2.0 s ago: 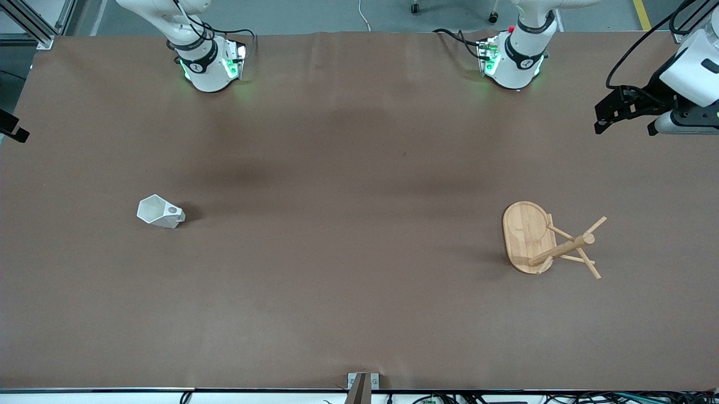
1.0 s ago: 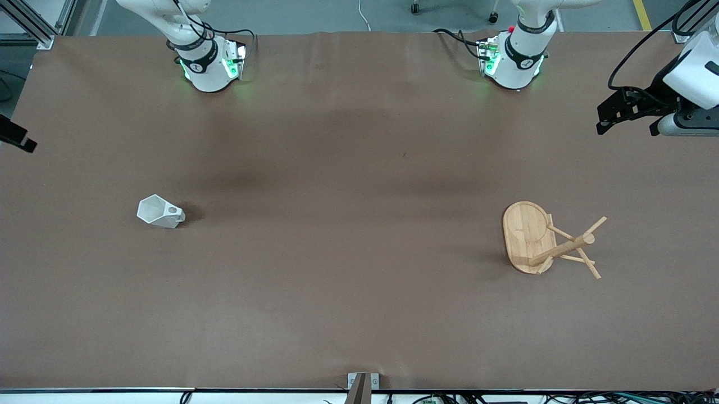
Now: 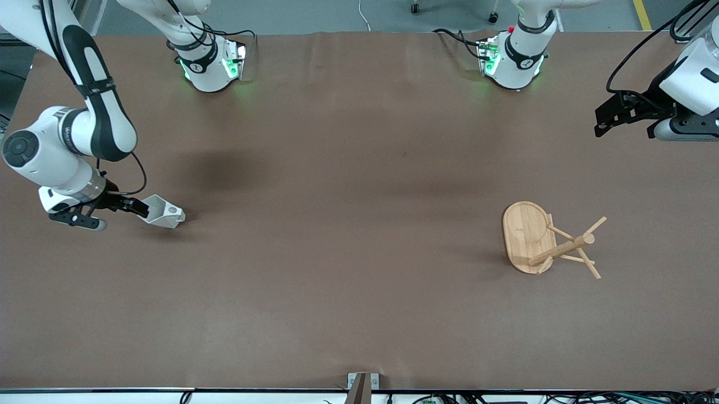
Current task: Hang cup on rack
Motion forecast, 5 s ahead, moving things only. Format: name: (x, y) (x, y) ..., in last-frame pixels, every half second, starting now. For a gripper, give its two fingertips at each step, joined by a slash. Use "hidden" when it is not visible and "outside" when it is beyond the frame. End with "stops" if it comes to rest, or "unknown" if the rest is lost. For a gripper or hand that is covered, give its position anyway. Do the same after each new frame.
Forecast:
white faceted cup: (161, 211) (160, 211) (157, 212) (168, 210) (248, 192) (322, 172) (354, 151) (357, 146) (357, 147) (358, 149) (368, 164)
robot's left gripper: (598, 133)/(647, 134) (598, 133)/(647, 134) (598, 133)/(647, 134) (597, 133)/(646, 134) (551, 127)/(598, 134) (424, 104)/(463, 127) (366, 113)/(393, 145) (360, 126)/(378, 160) (358, 130)/(370, 160) (360, 130)/(371, 159) (372, 143)/(386, 171)
robot's right gripper: (116, 208)/(144, 214) (128, 208)/(151, 213) (142, 212)/(144, 212) (144, 214)/(145, 214) (224, 204)/(225, 203) (316, 176)/(317, 175) (350, 151)/(351, 150) (352, 147)/(353, 147) (350, 148)/(350, 148) (350, 146)/(351, 145) (309, 162)/(322, 156)

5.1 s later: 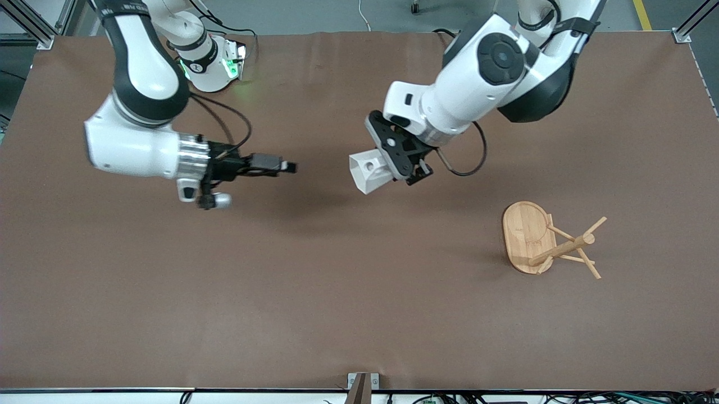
white faceted cup: (372, 169) (429, 186) (486, 202) (525, 214) (527, 214) (527, 219) (527, 224) (528, 226) (533, 228) (543, 238) (551, 251)
robot's left gripper: (379, 149)/(395, 177) (443, 178)/(468, 202) (497, 190)/(525, 205) (513, 198)/(540, 206) (513, 198)/(540, 205) (514, 202)/(540, 209) (513, 209)/(539, 216) (513, 210)/(539, 218) (525, 214)/(551, 220) (526, 216)/(553, 222) (534, 210)/(568, 217)
robot's right gripper: (278, 172)/(295, 169) (167, 190)/(196, 195) (48, 178)/(88, 189) outside/(16, 123) outside/(5, 117) outside/(12, 120) outside/(21, 121) stops

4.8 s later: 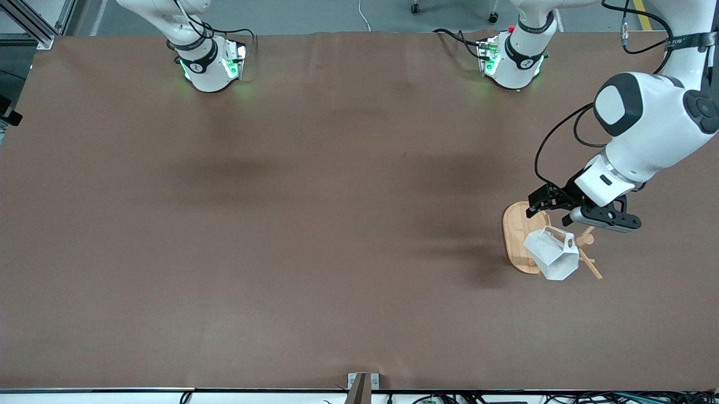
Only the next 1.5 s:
robot's left gripper: (530, 216)/(563, 223) (577, 194)/(617, 202) (615, 148)/(663, 155) (616, 137)/(666, 138)

